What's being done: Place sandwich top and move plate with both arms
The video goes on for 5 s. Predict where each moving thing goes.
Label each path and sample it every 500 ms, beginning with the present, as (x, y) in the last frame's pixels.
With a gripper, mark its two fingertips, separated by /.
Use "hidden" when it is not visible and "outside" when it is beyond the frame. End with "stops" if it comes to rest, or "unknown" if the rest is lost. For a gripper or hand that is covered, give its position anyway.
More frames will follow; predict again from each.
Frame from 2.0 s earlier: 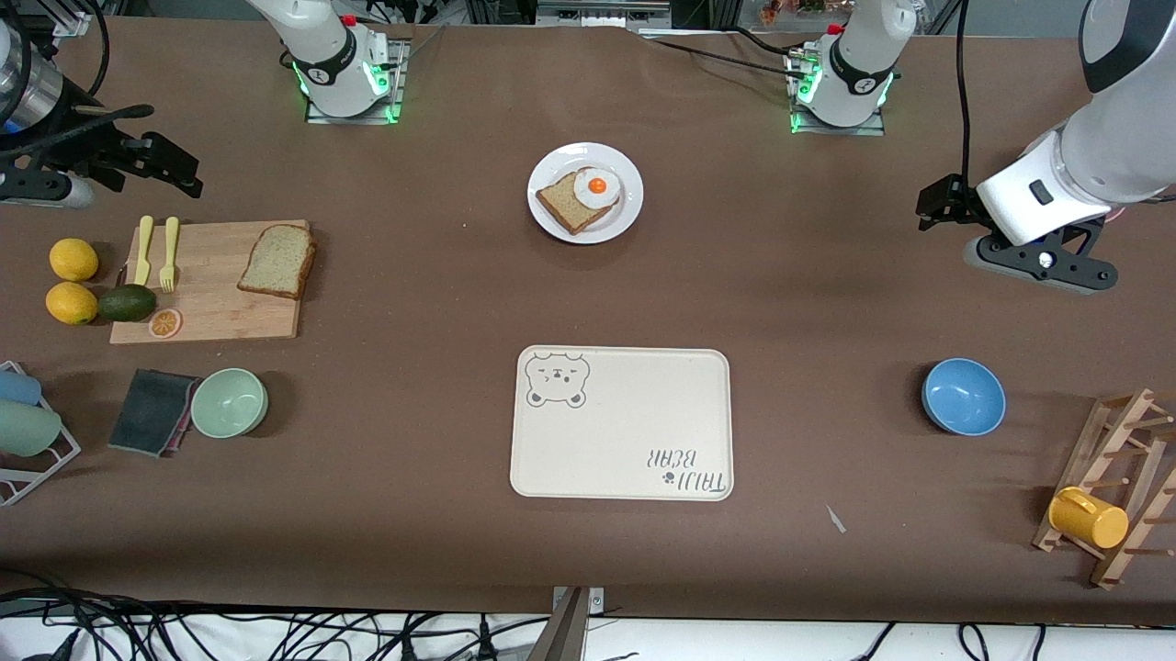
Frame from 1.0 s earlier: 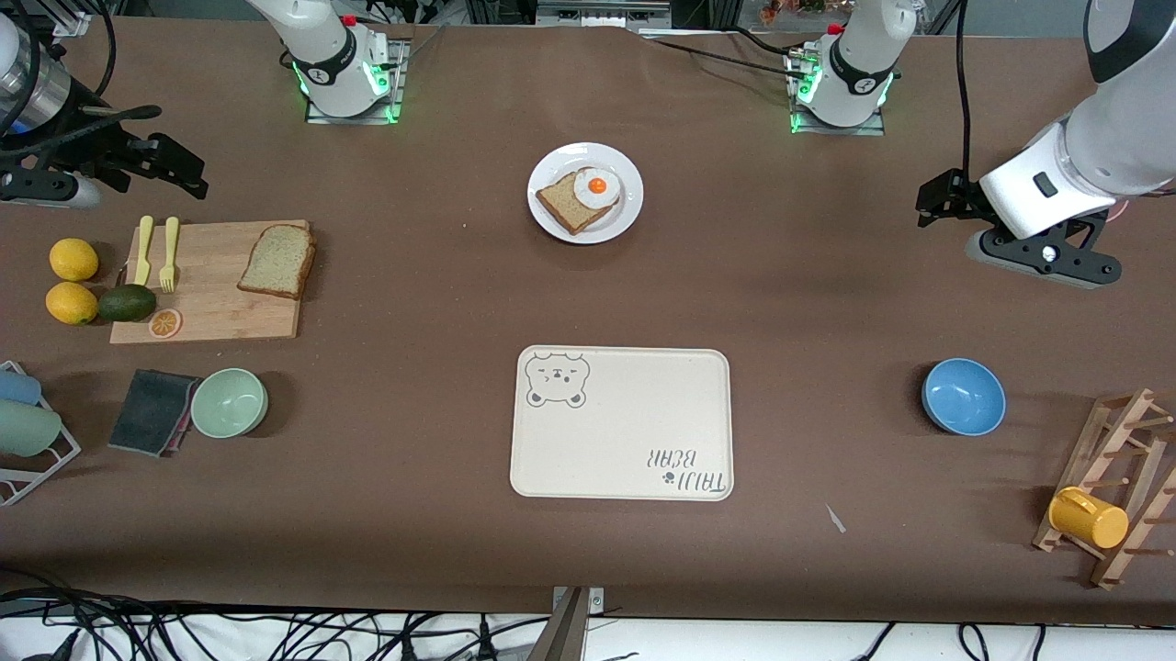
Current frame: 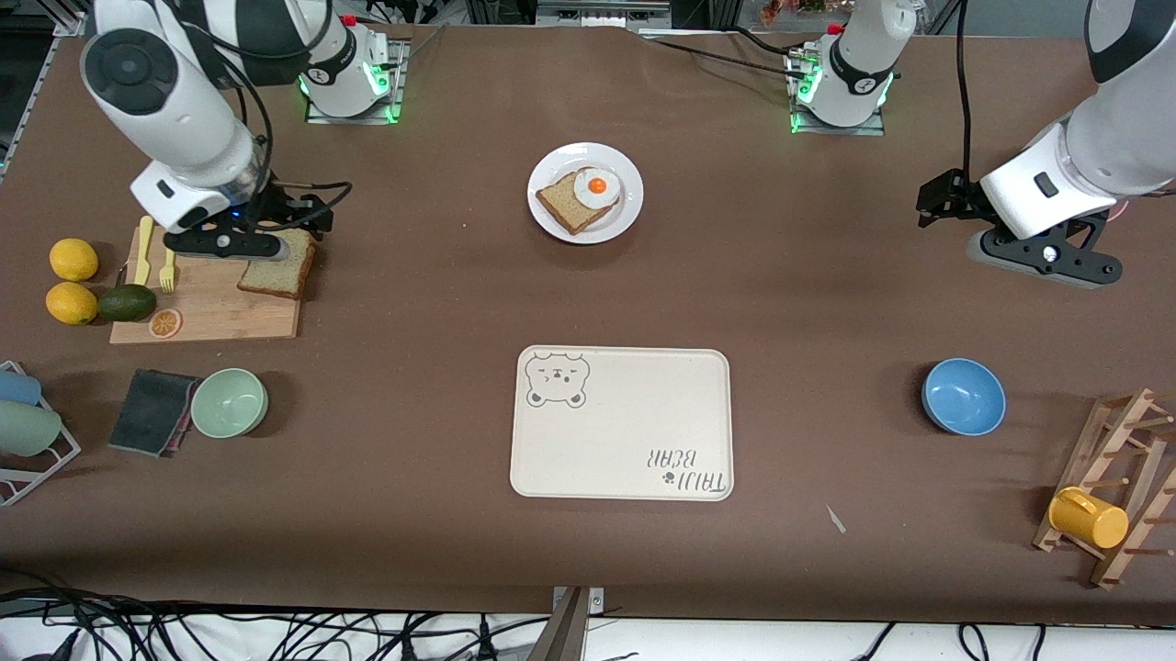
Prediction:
plain top bread slice: (277, 261) (277, 261) (277, 261) (277, 261) (277, 261) (273, 263) (296, 269) (357, 261) (447, 220) (517, 191) (566, 173)
robot's right gripper: (252, 230)/(315, 234) (281, 241)/(337, 244) (275, 242)/(328, 251) (280, 251)/(328, 260) (274, 258)/(314, 264) (287, 265)/(300, 267) (296, 273)/(301, 274) (362, 262)/(368, 262) (457, 222)/(462, 221) (552, 159)/(557, 158) (576, 158)/(580, 157)

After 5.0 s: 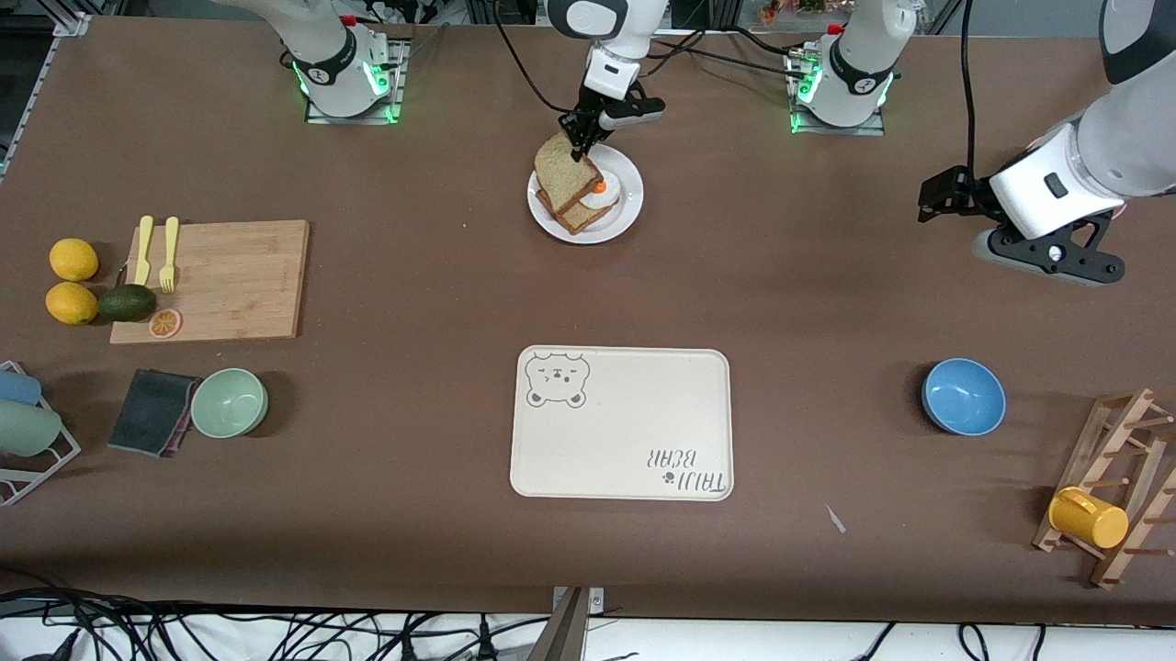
plain top bread slice: (566, 173) (578, 182) (583, 197) (592, 207) stops
robot's left gripper: (923, 214)/(993, 233) (923, 214)/(993, 233) (923, 214)/(993, 233) (923, 214)/(993, 233) (934, 212)/(1002, 229) (897, 194)/(950, 212) (732, 232)/(775, 253) (669, 222)/(707, 237) (645, 209)/(674, 224) (629, 191)/(650, 205) (630, 195)/(638, 204)
robot's right gripper: (576, 157)/(580, 157) (589, 166)/(593, 165) (594, 181)/(599, 180) (577, 176)/(617, 171) (442, 179)/(501, 175) (297, 217)/(362, 218) (224, 217)/(288, 220) (143, 227)/(215, 230) (121, 222)/(196, 225) stops

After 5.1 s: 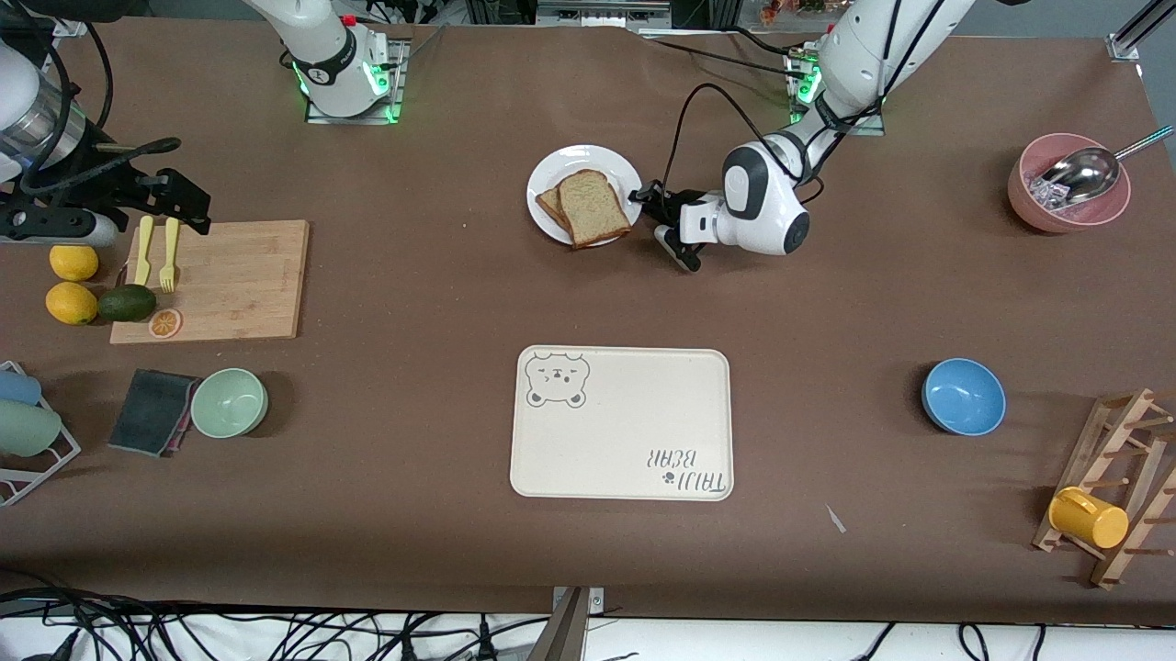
plain top bread slice: (592, 207) (593, 202) (601, 212) (606, 268) (610, 337) (619, 394) (628, 411) stops
white round plate: (584, 195) (584, 193) (590, 203) (591, 257) (590, 324) (598, 381) (609, 397) stops
bottom bread slice: (575, 204) (575, 200) (581, 210) (580, 265) (577, 333) (588, 390) (601, 407) stops
robot's left gripper: (630, 195)/(638, 204) (630, 198)/(631, 200) (638, 208)/(639, 209) (641, 232)/(641, 233) (644, 308)/(645, 309) (651, 373)/(652, 373) (657, 380)/(658, 381) (659, 386)/(667, 390) (678, 391)/(698, 402) (707, 383)/(742, 401) (762, 335)/(808, 365)
robot's right gripper: (129, 225)/(203, 227) (141, 224)/(213, 226) (145, 225)/(217, 226) (145, 224)/(217, 224) (147, 222)/(219, 223) (150, 224)/(222, 224) stops

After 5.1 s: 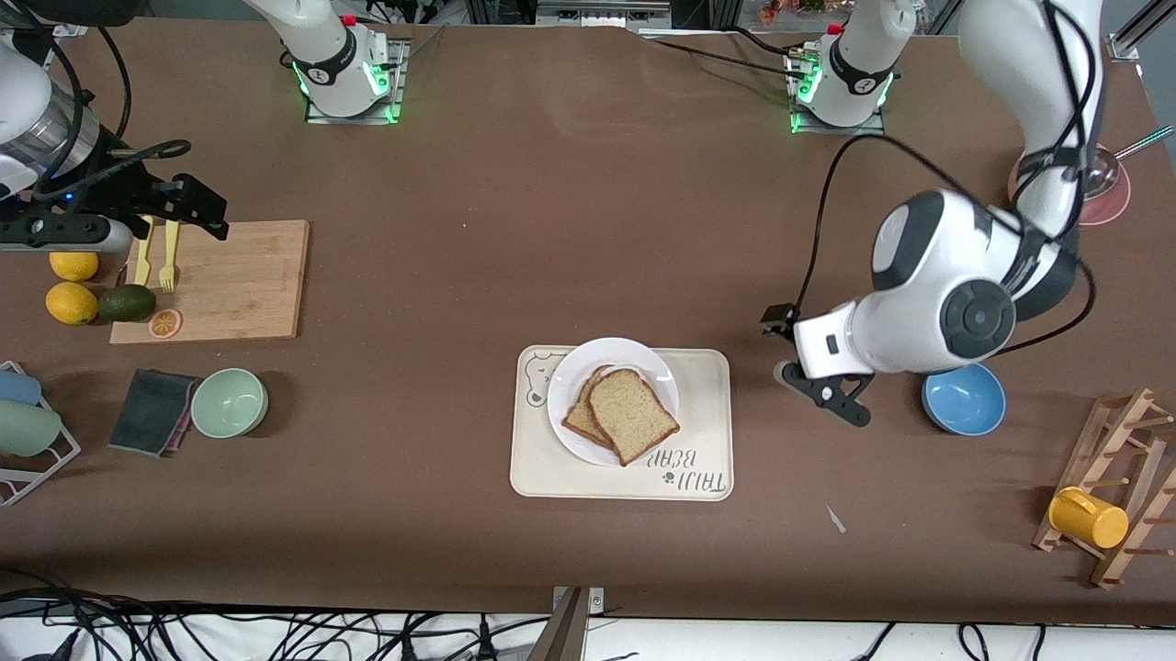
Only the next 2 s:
robot's left gripper: (769, 329)/(817, 360) (854, 280)/(920, 315) (916, 242)/(992, 258) (923, 232)/(997, 242) (921, 225)/(995, 235)

